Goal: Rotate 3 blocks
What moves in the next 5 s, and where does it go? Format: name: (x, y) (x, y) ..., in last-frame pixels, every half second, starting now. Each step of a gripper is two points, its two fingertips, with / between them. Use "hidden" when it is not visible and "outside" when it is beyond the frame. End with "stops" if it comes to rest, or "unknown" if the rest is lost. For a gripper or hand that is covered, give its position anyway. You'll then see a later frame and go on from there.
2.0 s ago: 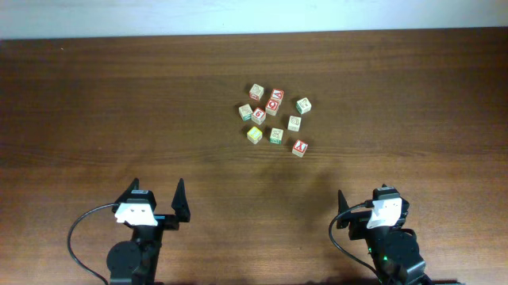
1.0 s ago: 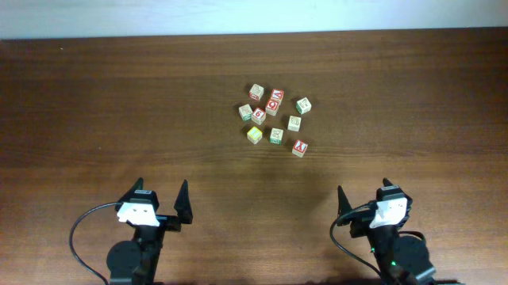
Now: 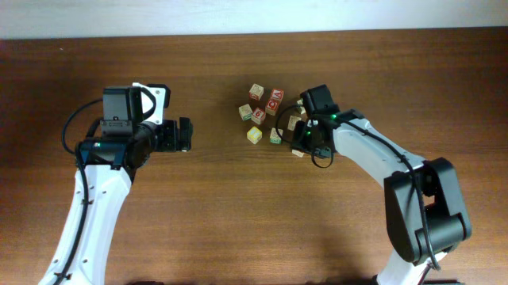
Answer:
wooden block with red Y: (299, 148) (305, 165) (311, 181) (312, 181) (317, 182) (317, 182) (317, 182) (317, 182) (316, 182) (310, 182) (294, 182)
wooden block with spiral drawing: (294, 123) (294, 125) (293, 126) (299, 135) (299, 174) (299, 182) (299, 182) (300, 182) (301, 182) (298, 182) (283, 182)
wooden block with green-lettered side: (303, 105) hidden hidden hidden (303, 105) (303, 105) hidden (282, 180) (284, 181) (284, 181) (271, 182)
robot's left gripper: (149, 127)/(188, 128) (149, 127)/(188, 128) (149, 127)/(189, 128) (149, 127)/(189, 128) (149, 127)/(189, 128) (149, 127)/(189, 128) (149, 128)/(189, 129) (149, 127)/(189, 128) (157, 135)/(188, 135) (223, 156)/(223, 156) (236, 162)/(236, 162)
robot's right gripper: (294, 142)/(309, 147) (305, 177)/(316, 177) (287, 115)/(299, 117) (299, 125)/(306, 126) (291, 178)/(306, 178) (290, 96)/(307, 89) (307, 103)/(314, 102) (278, 178)/(284, 176) (320, 153)/(327, 153) (316, 183)/(317, 183) (315, 171)/(315, 171)

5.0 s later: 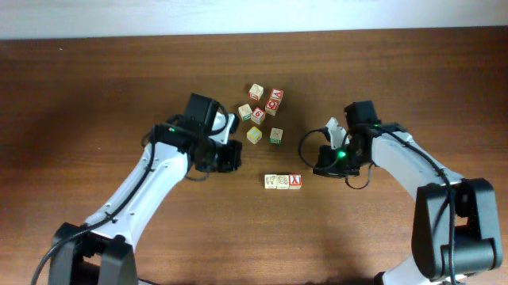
wooden block with red Y: (294, 182) (294, 182) (294, 182) (294, 182) (294, 182) (287, 178) (276, 178) stops
wooden block with spiral drawing: (283, 182) (283, 182) (283, 182) (283, 182) (283, 182) (275, 180) (271, 181) (271, 181) (272, 180) stops
robot's left gripper: (236, 162)/(236, 162) (255, 176)/(255, 176) (262, 180)/(262, 180) (262, 180)/(262, 180) (262, 180)/(262, 180) (258, 180)/(258, 180) (260, 181)/(260, 181) (234, 162)/(234, 162) (163, 133)/(205, 128) (163, 132)/(205, 128) (154, 144)/(197, 142)
robot's right gripper: (315, 171)/(315, 171) (312, 168)/(312, 168) (312, 177)/(313, 178) (301, 183)/(302, 183) (302, 182)/(302, 182) (294, 176)/(294, 176) (270, 174)/(270, 174) (275, 169)/(275, 169) (373, 205)/(424, 188) (361, 171)/(404, 169) (359, 173)/(401, 171)

